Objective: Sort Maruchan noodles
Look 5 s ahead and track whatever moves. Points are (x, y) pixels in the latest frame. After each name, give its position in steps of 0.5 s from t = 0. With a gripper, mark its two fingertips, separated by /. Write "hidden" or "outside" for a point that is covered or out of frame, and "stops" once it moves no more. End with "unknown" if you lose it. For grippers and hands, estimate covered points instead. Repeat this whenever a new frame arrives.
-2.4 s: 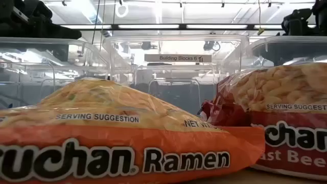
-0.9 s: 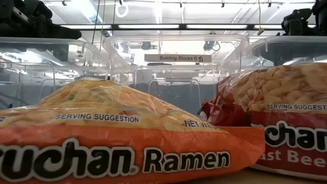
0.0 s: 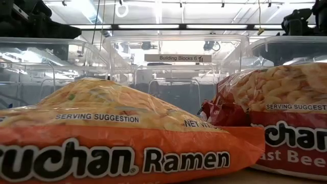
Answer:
robot's left gripper: (82, 33)/(81, 32) outside (104, 3)/(104, 2) (87, 47)/(90, 46) (107, 87)/(115, 84) (105, 106)/(112, 104) (109, 116)/(115, 114) (114, 111)/(118, 109) (116, 114)/(118, 111) (114, 116)/(114, 115) (109, 110)/(109, 110)
robot's right gripper: (247, 51)/(247, 52) (247, 51)/(247, 52) (247, 51)/(247, 52) (247, 51)/(247, 52) (247, 50)/(247, 50) (248, 42)/(248, 43) stops

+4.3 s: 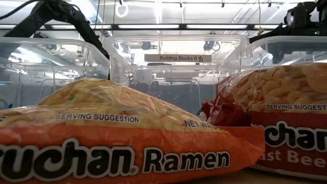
blue ramen packet: hidden hidden hidden (88, 73) (84, 62) (77, 43) (70, 25) (51, 28) (51, 30) (37, 45) (19, 62)
robot's left gripper: (115, 116)/(116, 113) (112, 116)/(112, 116) (108, 93)/(108, 93) (98, 65)/(98, 65) (103, 28)/(103, 28) outside outside (69, 15)/(70, 15) (61, 19)/(61, 19) (63, 22)/(63, 22) (40, 32)/(40, 32)

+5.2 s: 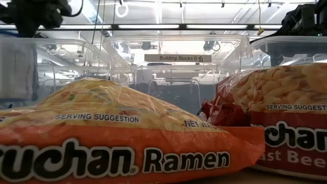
blue ramen packet: (11, 69) (6, 80) (2, 90) stops
robot's left gripper: (24, 41)/(24, 41) (10, 60)/(10, 60) (13, 62)/(15, 62) (9, 60)/(19, 61) (73, 41)/(81, 39) (88, 73)/(95, 73) (85, 96)/(93, 97) (67, 100)/(79, 106) (63, 105)/(73, 111) (69, 108)/(70, 109) (97, 76)/(98, 76)
robot's right gripper: (249, 44)/(249, 45) (249, 45)/(249, 45) (249, 45)/(249, 45) (249, 45)/(249, 45) (249, 43)/(248, 44) (255, 14)/(254, 15) stops

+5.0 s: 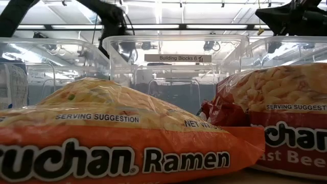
blue ramen packet: hidden (123, 51) (109, 9) (102, 13) (76, 20) (55, 15) (57, 6) (68, 1) (76, 0) (94, 5) (119, 13)
robot's left gripper: (97, 76)/(98, 76) (110, 36)/(111, 36) (113, 4)/(113, 4) (102, 10)/(102, 10) (78, 14)/(78, 14) (64, 3)/(64, 3) outside outside outside outside outside
robot's right gripper: (256, 12)/(255, 13) (255, 13)/(254, 14) (255, 12)/(255, 13) outside outside outside outside outside outside outside outside

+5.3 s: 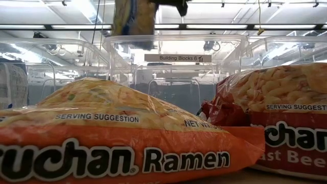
blue ramen packet: (134, 18) (137, 15) (136, 10) (117, 10) (88, 10) (68, 25) (57, 49) (61, 67) (75, 79) (69, 87) (78, 83)
robot's left gripper: outside outside (144, 3)/outside outside outside outside (66, 36)/(66, 36) (75, 53)/(75, 53) (88, 67)/(88, 66) (78, 83)/(83, 82) (86, 75)/(95, 70)
robot's right gripper: (152, 1)/(153, 2) outside outside outside outside outside outside outside stops

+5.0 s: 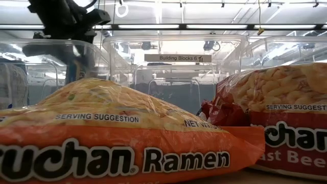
blue ramen packet: (4, 91) (18, 101) hidden hidden hidden hidden hidden hidden hidden hidden hidden
blue ramen packet: (78, 83) (83, 87) (82, 88) (82, 88) (82, 88) (81, 88) (75, 88) (97, 87) (99, 86) stops
clear plastic bin: (41, 82) (44, 83) (44, 83) (44, 83) (44, 83) (44, 83) (40, 81) (53, 81) stops
clear plastic bin with Building Blocks label: (176, 81) (176, 81) (176, 81) (176, 81) (176, 81) (176, 81) (176, 81) (185, 81) stops
robot's left gripper: (86, 75)/(95, 70) (92, 79)/(101, 75) (90, 67)/(101, 60) (47, 61)/(61, 55) (35, 77)/(47, 77) (46, 91)/(52, 92) (51, 93)/(58, 92) (80, 92)/(84, 87) (69, 84)/(75, 81) (57, 100)/(67, 98) (59, 102)/(70, 101)

